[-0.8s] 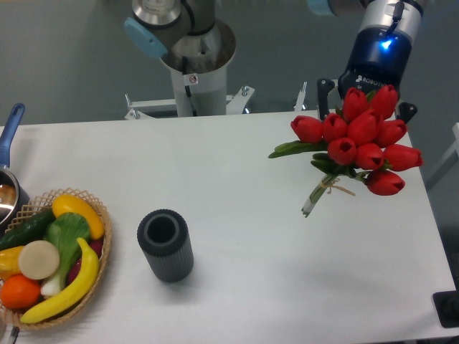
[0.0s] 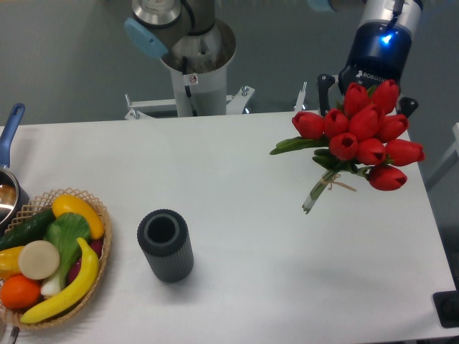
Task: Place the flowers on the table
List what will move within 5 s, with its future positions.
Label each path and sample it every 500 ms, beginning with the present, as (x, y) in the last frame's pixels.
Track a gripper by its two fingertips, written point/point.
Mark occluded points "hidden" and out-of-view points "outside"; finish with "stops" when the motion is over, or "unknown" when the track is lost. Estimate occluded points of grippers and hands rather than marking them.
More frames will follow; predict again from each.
bunch of red tulips: (357, 140) (354, 144) (350, 148) (336, 171) (313, 186) (305, 183) (298, 185) (288, 189) (280, 202) stops
gripper: (359, 160)/(331, 151) (354, 161)/(326, 153) (358, 163)/(330, 156) (350, 174)/(324, 171) (333, 178)/(312, 174) (328, 171)/(311, 164) (318, 175)/(303, 167) (303, 185)/(290, 176) (302, 192)/(284, 179) (325, 202)/(291, 183) (378, 173)/(332, 164)

